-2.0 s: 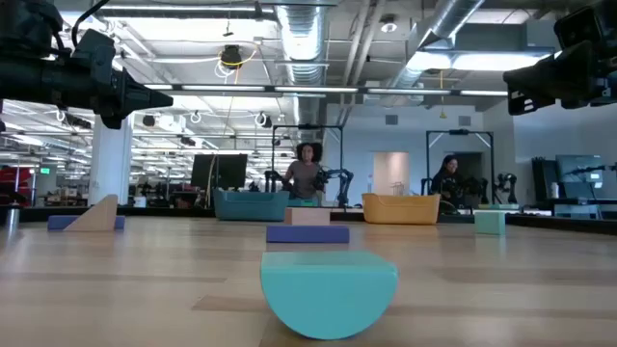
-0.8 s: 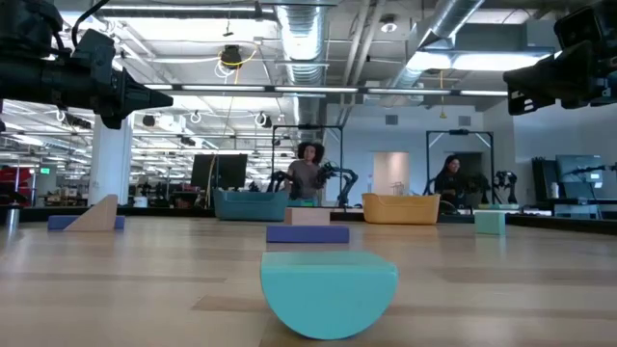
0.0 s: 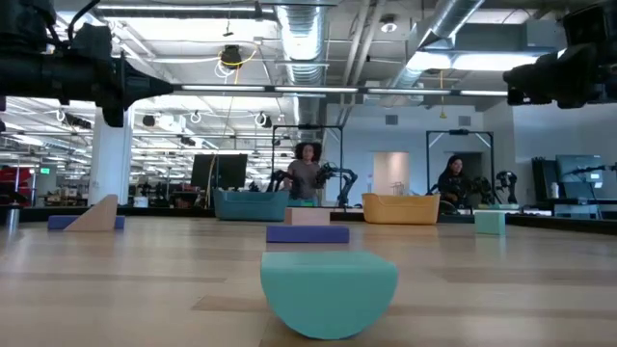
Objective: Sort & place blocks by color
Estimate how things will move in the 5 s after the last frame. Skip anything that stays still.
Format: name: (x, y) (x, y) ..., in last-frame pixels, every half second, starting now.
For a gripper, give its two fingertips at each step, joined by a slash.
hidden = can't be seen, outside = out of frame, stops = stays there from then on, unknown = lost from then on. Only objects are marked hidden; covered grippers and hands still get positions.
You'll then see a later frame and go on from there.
mint green cube: (490, 222) (490, 222) (490, 222) (490, 222) (490, 222) (490, 222) (490, 222) (493, 220) (510, 223) (457, 168) (413, 103)
robot's left gripper: (173, 91)/(173, 91) (172, 105)/(172, 105) (171, 110)/(172, 110) (186, 127)/(189, 122) (183, 118)/(186, 115) (175, 118)/(179, 116) (169, 118)/(176, 116) (177, 132)/(187, 127) (189, 126)/(199, 122) (243, 112)/(255, 109) (344, 73)/(356, 68)
robot's right gripper: (509, 81)/(506, 82) (503, 40)/(500, 42) (476, 102)/(477, 102) (471, 131)/(471, 132) (471, 173)/(477, 181) (464, 176)/(475, 185) (464, 188)/(473, 198) (482, 210)/(489, 218) (490, 230)/(499, 233) (436, 178)/(441, 187) (398, 86)/(398, 104)

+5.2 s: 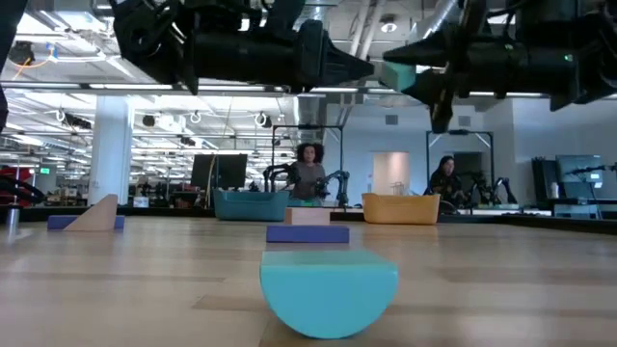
mint green cube: (398, 74) (382, 63) hidden hidden hidden hidden (247, 188) hidden hidden hidden hidden
robot's left gripper: (361, 73)/(374, 69) (376, 54)/(396, 54) (382, 51)/(396, 56) (368, 64)/(377, 69) (302, 122)/(309, 127) (253, 177)/(262, 180) (249, 176)/(262, 181) (275, 119)/(283, 117) (277, 83)/(276, 72) (280, 118)/(288, 113) (328, 110)/(339, 107)
robot's right gripper: (382, 56)/(380, 76) (366, 36)/(362, 60) (362, 28)/(357, 53) (365, 44)/(361, 71) (406, 80)/(406, 103) (400, 88)/(400, 110) (398, 101)/(401, 121) (390, 130)/(394, 146) (454, 138)/(450, 152) (533, 134)/(541, 151) (570, 161)/(583, 170)

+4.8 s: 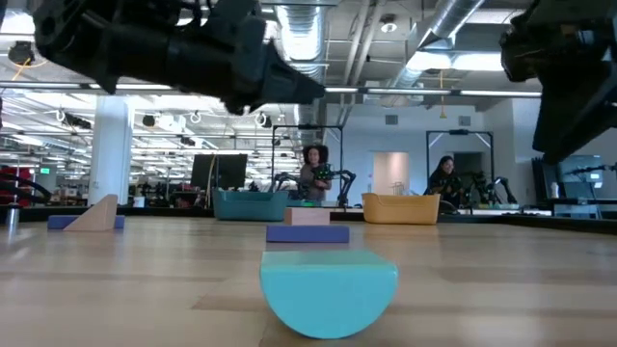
flat mint green block: hidden hidden hidden hidden (556, 232) (370, 172) (304, 159) (281, 173) hidden hidden hidden
robot's left gripper: (314, 99)/(325, 93) (315, 126)/(328, 131) (347, 88)/(349, 83) (341, 96)/(348, 93) (306, 78)/(315, 77) (251, 87)/(265, 88) (212, 91)/(230, 96) (192, 124)/(209, 127) (183, 135)/(200, 138) (180, 132)/(196, 133) (192, 145)/(207, 145)
robot's right gripper: (540, 149)/(551, 164) outside outside outside (595, 234)/(607, 240) (358, 158)/(366, 165) (292, 157)/(298, 158) (269, 170)/(275, 171) (267, 171)/(279, 173) (289, 139)/(297, 142) (351, 122)/(352, 135)

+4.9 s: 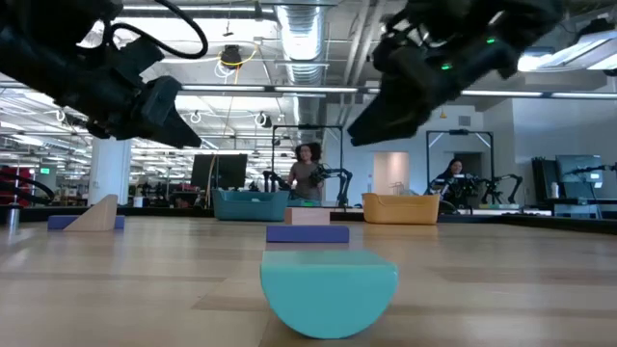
teal half-cylinder block: (329, 292) (329, 292) (329, 292) (329, 292) (329, 292) (329, 292) (329, 292) (329, 292) (329, 292) (329, 292) (309, 230)
robot's left gripper: (185, 143)/(200, 143) (246, 97)/(256, 93) (239, 64)/(246, 59) (241, 88)/(239, 86) (246, 53)/(239, 43) (205, 27)/(189, 4) (169, 55)/(151, 29) (139, 84)/(108, 45) (151, 105)/(115, 72) (151, 102)/(116, 67) (166, 129)/(135, 107)
robot's right gripper: (347, 130)/(351, 142) (363, 88)/(367, 100) (437, 23)/(458, 24) (458, 56)/(474, 56) (459, 66)/(465, 87) (460, 77)/(455, 108) (403, 59)/(379, 125) (361, 132)/(340, 174) (354, 237)/(332, 243) (364, 325)/(340, 298) (311, 272)/(307, 269)

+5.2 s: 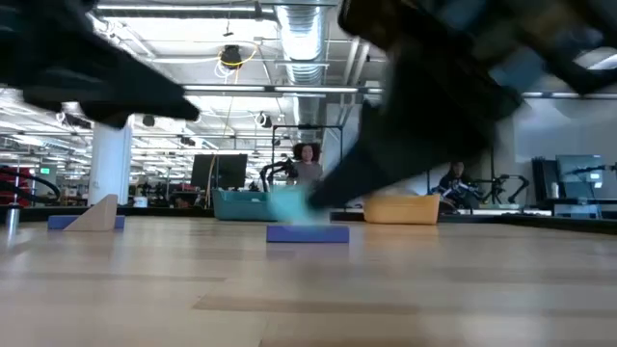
teal half-cylinder block: (301, 205) (397, 99) (445, 21) hidden hidden (417, 55) (325, 120) (278, 167) hidden hidden hidden
robot's left gripper: (201, 113)/(189, 100) (218, 125)/(221, 126) (234, 24)/(239, 7) (224, 28)/(230, 3) (216, 83)/(230, 66) (229, 72)/(241, 55) (203, 104)/(217, 96) (190, 117)/(206, 110) (178, 124)/(195, 119) (177, 114)/(193, 108) (184, 110)/(198, 98)
robot's right gripper: (314, 199)/(311, 201) (394, 103)/(399, 105) (449, 14)/(458, 20) outside outside (415, 50)/(422, 56) (306, 115)/(313, 123) (271, 162)/(278, 168) (268, 168)/(282, 179) (278, 139)/(290, 150) (311, 150)/(317, 161)

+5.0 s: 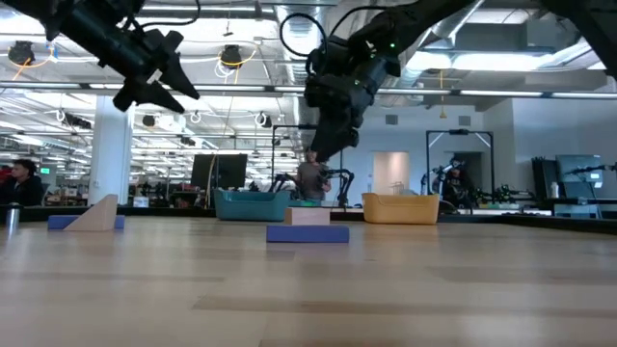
plain wooden rectangular block: (308, 219) (327, 219) (347, 220) (365, 220) (382, 220) (399, 221) (415, 221) stops
robot's right gripper: (311, 150)/(317, 161) (307, 196)/(305, 199) (301, 218)/(301, 217) (333, 225)/(333, 225) (340, 242)/(344, 241) (345, 181)/(346, 181) (378, 176)/(378, 176) (386, 186)/(388, 187) (396, 202)/(397, 204) (390, 166)/(391, 167) (414, 208)/(407, 208)

